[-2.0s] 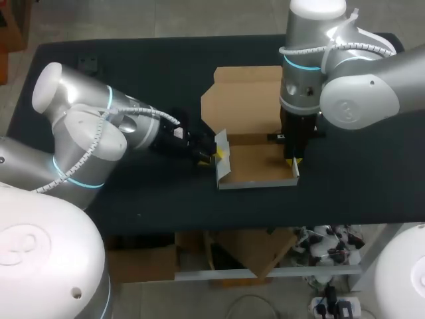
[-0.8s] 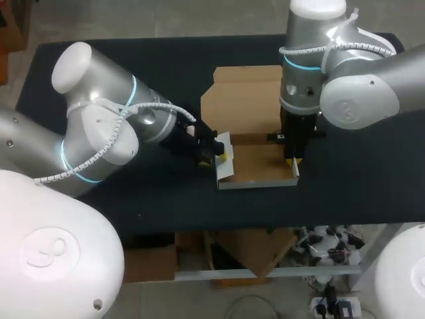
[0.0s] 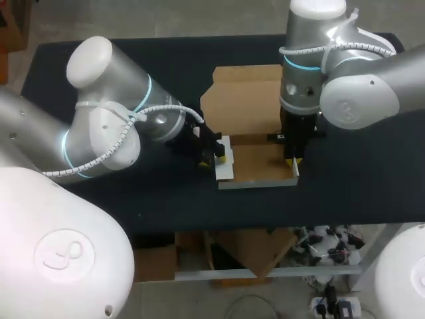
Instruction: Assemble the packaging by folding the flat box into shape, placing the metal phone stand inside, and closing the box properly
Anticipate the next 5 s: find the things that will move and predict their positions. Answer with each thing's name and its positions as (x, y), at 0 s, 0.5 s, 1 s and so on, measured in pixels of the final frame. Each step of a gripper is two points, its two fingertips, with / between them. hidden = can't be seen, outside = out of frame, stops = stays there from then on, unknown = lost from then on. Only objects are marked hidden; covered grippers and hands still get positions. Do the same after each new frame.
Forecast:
left gripper: (210, 167)/(224, 161) (210, 166)/(224, 162) (211, 164)/(224, 161) (211, 165)/(224, 163) (212, 166)/(223, 164) (213, 166)/(221, 166) (213, 166)/(219, 166) (212, 167)/(218, 167) (211, 167)/(217, 167) (208, 166)/(215, 166) (204, 166)/(212, 167)
right gripper: (291, 166)/(297, 165) (291, 166)/(297, 165) (291, 166)/(297, 165) (291, 166)/(297, 165) (291, 166)/(297, 165) (290, 166)/(296, 165) (289, 165)/(298, 164) (282, 161)/(305, 160) (281, 156)/(313, 155) (291, 153)/(324, 148) (309, 150)/(333, 150)

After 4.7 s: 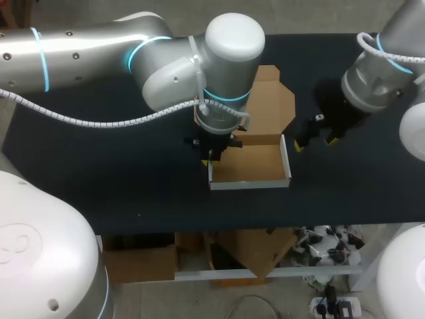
cardboard box: (245, 127) (244, 129) (242, 130) (240, 131) (237, 130) (234, 128) stops
left gripper: (206, 166)/(213, 166) (203, 167)/(211, 167) (201, 167)/(208, 168) (198, 167)/(205, 168) (196, 165)/(202, 166) (193, 164)/(199, 165) (192, 163)/(198, 164) (192, 163)/(198, 164) (191, 164)/(200, 165) (185, 163)/(210, 164) (177, 156)/(210, 159)
right gripper: (297, 152)/(328, 145) (317, 149)/(336, 154) (336, 146)/(343, 163) (352, 144)/(350, 171) (356, 145)/(354, 173) (360, 146)/(358, 176) (361, 146)/(358, 176) (360, 146)/(358, 176) (358, 146)/(356, 175) stops

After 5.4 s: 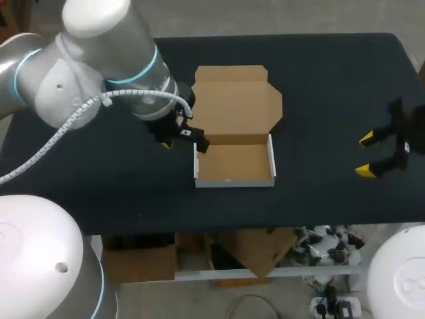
left gripper: (169, 148)/(203, 154) (153, 148)/(181, 161) (129, 150)/(158, 167) (116, 148)/(144, 167) (100, 155)/(136, 164) (93, 147)/(133, 156) (91, 146)/(133, 155) (93, 148)/(135, 155) (93, 148)/(135, 151) (92, 148)/(134, 149) (90, 148)/(133, 148)
right gripper: (359, 142)/(355, 170) (362, 142)/(357, 169) (370, 142)/(361, 164) (383, 143)/(368, 155) (399, 150)/(374, 151) (409, 150)/(378, 149) (414, 150)/(381, 146) (414, 149)/(379, 146) (411, 148)/(378, 144) (409, 148)/(377, 142) (408, 147)/(376, 140)

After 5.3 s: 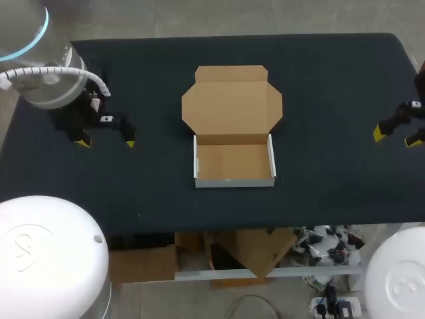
left gripper: (90, 148)/(131, 148) (83, 140)/(123, 139) (79, 131)/(116, 128) (79, 125)/(116, 121) (81, 123)/(118, 119) (80, 121)/(117, 118) (78, 120)/(114, 117) (76, 119)/(112, 115) (69, 114)/(104, 111) (65, 110)/(99, 108) (66, 110)/(98, 108)

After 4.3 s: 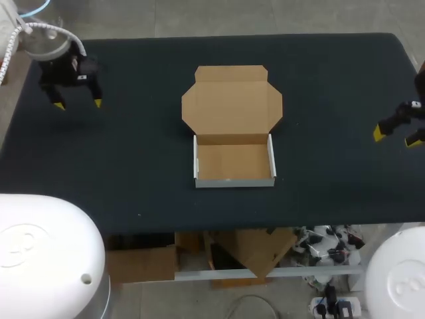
left gripper: (65, 110)/(99, 108) (65, 110)/(98, 108) (66, 110)/(98, 108) (70, 107)/(101, 106) (71, 105)/(102, 105) (71, 103)/(102, 103) (71, 101)/(102, 101) (70, 99)/(101, 99) (71, 95)/(102, 94) (73, 90)/(104, 89) (75, 87)/(105, 86)

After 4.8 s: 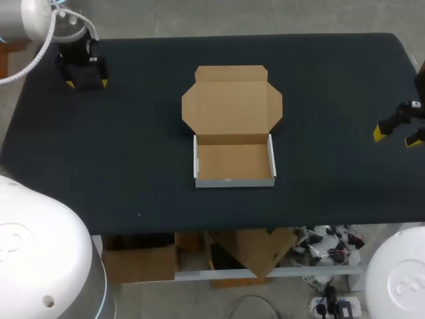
left gripper: (74, 88)/(105, 87) (75, 86)/(105, 85) (75, 84)/(105, 82) (75, 83)/(104, 81) (75, 81)/(105, 80) (76, 79)/(106, 78) (77, 77)/(106, 76) (76, 75)/(105, 74) (76, 73)/(104, 73) stops

